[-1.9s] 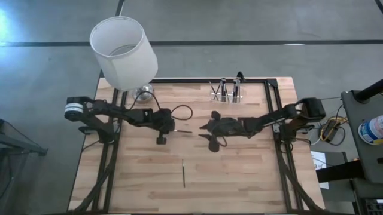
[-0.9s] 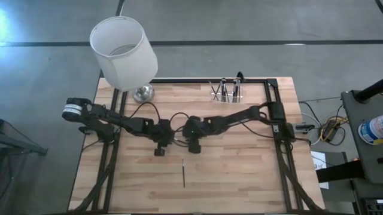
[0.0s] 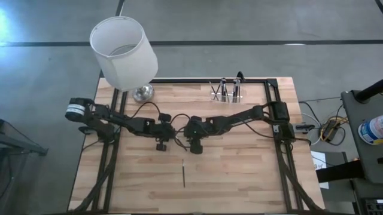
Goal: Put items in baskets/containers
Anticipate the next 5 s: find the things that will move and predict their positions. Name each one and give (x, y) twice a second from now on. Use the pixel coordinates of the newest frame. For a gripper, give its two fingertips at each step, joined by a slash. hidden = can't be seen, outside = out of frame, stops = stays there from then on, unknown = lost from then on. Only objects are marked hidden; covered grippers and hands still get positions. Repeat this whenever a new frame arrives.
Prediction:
slim black makeup brush: (181, 143) (181, 143) (181, 143) (182, 142) (183, 142) (184, 141) (186, 137) (187, 133) (193, 121) (202, 104) (211, 88)
robot's left gripper: (173, 132)/(173, 135) (173, 133)/(173, 136) (173, 136)/(173, 139) (173, 138)/(173, 138) (173, 138)/(173, 138) (175, 136)/(175, 136) (175, 136)/(175, 136) (173, 131)/(173, 131) (165, 125)/(165, 125) stops
robot's right gripper: (187, 141)/(187, 135) (187, 141)/(187, 135) (187, 141)/(187, 135) (184, 142)/(185, 136) (182, 142)/(184, 135) (181, 144)/(183, 137) (182, 141)/(182, 140) (184, 141)/(184, 141) (196, 107)/(196, 107) (206, 81)/(206, 81) (210, 80)/(210, 80)

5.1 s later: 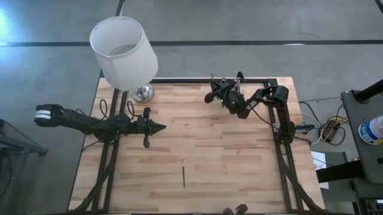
robot's left gripper: (166, 127)/(166, 127) (166, 127)/(166, 127) (166, 128)/(166, 128) (172, 144)/(172, 144) (182, 161)/(182, 161) (181, 160)/(183, 164) (176, 159)/(178, 163) (174, 161)/(174, 163) (181, 163)/(181, 166) stops
robot's right gripper: (210, 80)/(210, 80) (211, 82)/(214, 81) (210, 85)/(213, 84) (212, 105)/(212, 105) (213, 119)/(213, 118) (213, 126)/(213, 126) (214, 130)/(214, 129) (214, 130)/(214, 129) (214, 130)/(214, 130) (214, 130)/(214, 130) (214, 134)/(214, 134)

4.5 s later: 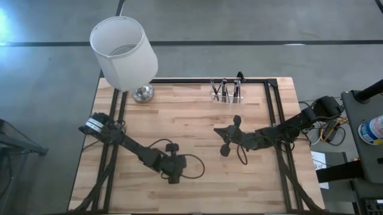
thin silver-tipped makeup brush: hidden hidden (176, 169) hidden hidden hidden hidden (177, 156) stops
robot's left gripper: (181, 164)/(181, 166) (181, 166)/(181, 166) (183, 166)/(183, 166) (183, 162)/(183, 165) (185, 159)/(185, 162) (184, 152)/(185, 155) (171, 146)/(172, 148) (169, 146)/(169, 149) (168, 148)/(170, 150) (172, 144)/(174, 146) (176, 146)/(178, 148)
robot's right gripper: (214, 130)/(214, 130) (214, 134)/(214, 133) (215, 136)/(215, 136) (212, 138)/(212, 138) stops

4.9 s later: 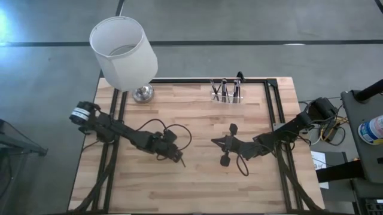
robot's left gripper: (176, 145)/(178, 147) (170, 154)/(170, 155) (177, 144)/(177, 144) (172, 148)/(172, 148) (177, 145)/(177, 145) (177, 150)/(177, 150) (182, 151)/(182, 151) (185, 147)/(186, 150) stops
robot's right gripper: (211, 141)/(211, 140) (201, 148)/(201, 148) (193, 152)/(193, 152) (195, 154)/(195, 154) (195, 155)/(195, 155) (196, 156)/(196, 155) (196, 156)/(196, 156) (198, 159)/(198, 159) (200, 164)/(200, 164) stops

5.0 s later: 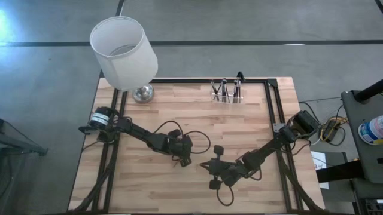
thin silver-tipped makeup brush: (181, 157) hidden hidden (186, 154) (187, 154) (189, 155) (191, 141) (194, 128) (200, 115) (207, 103) (214, 90)
robot's left gripper: (187, 147)/(188, 149) (186, 148)/(186, 149) (190, 149)/(190, 149) (191, 149)/(191, 149) (190, 151)/(190, 151) (191, 151)/(191, 151) (191, 150)/(191, 150) (178, 137)/(178, 140) (166, 121)/(166, 121) (165, 117)/(165, 117) (162, 114)/(162, 114)
robot's right gripper: (200, 165)/(200, 165) (201, 164)/(201, 163) (206, 160)/(206, 160) (201, 157)/(201, 154) (189, 155)/(190, 148) (188, 155)/(188, 153) (186, 153)/(186, 152) (192, 128)/(192, 128) (213, 78)/(213, 78) (215, 76)/(216, 76) (214, 81)/(215, 80)

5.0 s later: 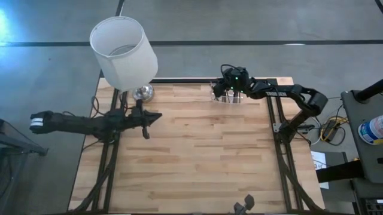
robot's left gripper: (162, 114)/(162, 114) (153, 112)/(153, 112) (149, 111)/(149, 111) (149, 112)/(149, 112) (148, 107)/(148, 107) stops
robot's right gripper: (214, 81)/(215, 80) (216, 81)/(218, 79) (229, 102)/(229, 102) (242, 110)/(242, 109) (246, 105)/(246, 104) (243, 107)/(243, 107) stops

